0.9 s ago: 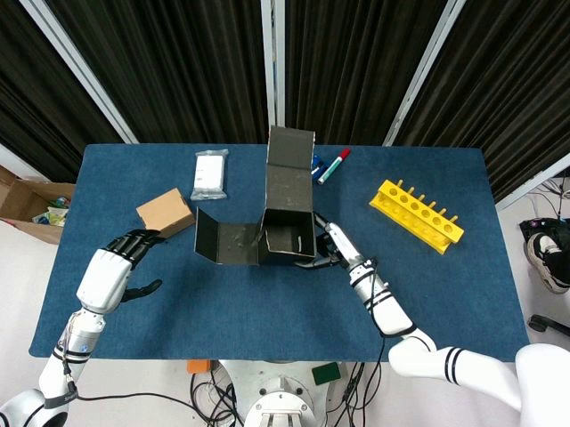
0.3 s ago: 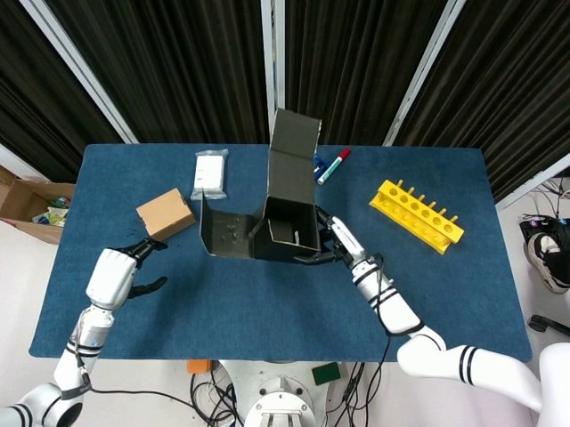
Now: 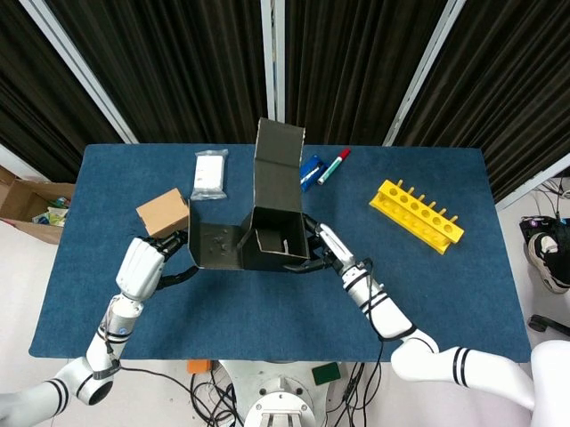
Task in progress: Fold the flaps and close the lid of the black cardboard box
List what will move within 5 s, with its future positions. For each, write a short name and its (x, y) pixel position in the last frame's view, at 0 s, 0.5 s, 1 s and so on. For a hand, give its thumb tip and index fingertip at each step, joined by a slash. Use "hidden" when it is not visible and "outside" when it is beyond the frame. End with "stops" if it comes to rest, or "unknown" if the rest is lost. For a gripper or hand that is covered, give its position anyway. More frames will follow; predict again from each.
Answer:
black cardboard box: (265, 211) (256, 219) (249, 223) (246, 225) (246, 230) (251, 235) (258, 235) (259, 236) (257, 235) (252, 217) (252, 218)
left robot hand: (198, 268)/(190, 236) (212, 266)/(211, 238) (226, 276)/(230, 246) (227, 281)/(235, 254) (229, 285)/(240, 262) (236, 288)/(248, 267) (245, 289)/(256, 273) (248, 291)/(259, 276) (244, 290)/(255, 275) (226, 280)/(248, 257) (216, 280)/(222, 232)
right robot hand: (284, 266)/(304, 215) (275, 278)/(290, 226) (265, 287)/(277, 233) (265, 285)/(273, 232) (266, 284)/(272, 234) (274, 287)/(276, 239) (284, 291)/(285, 243) (284, 292)/(285, 243) (281, 293)/(282, 243) (272, 275)/(277, 228) (268, 282)/(274, 230)

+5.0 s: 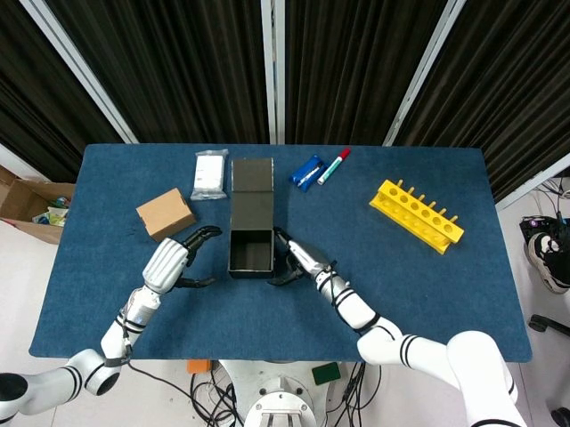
black cardboard box: (252, 218) (255, 220) (255, 220) (256, 218) (263, 223) (278, 245) (265, 268) (255, 274) (254, 273) (256, 259) (260, 253)
left robot hand: (216, 280)/(222, 232) (221, 283)/(217, 228) (228, 278)/(227, 225) (240, 275)/(234, 227) (247, 286)/(239, 236) (256, 301)/(253, 248) (243, 288)/(246, 237) (229, 291)/(235, 236) (203, 289)/(197, 235) (200, 286)/(192, 231) (189, 279)/(182, 222)
right robot hand: (268, 282)/(274, 230) (283, 282)/(284, 224) (316, 263)/(321, 201) (325, 262)/(331, 207) (312, 243)/(321, 201) (287, 216)/(272, 175) (260, 261)/(252, 206) (258, 270)/(250, 212) (258, 278)/(243, 226) (264, 277)/(248, 239) (271, 265)/(259, 235)

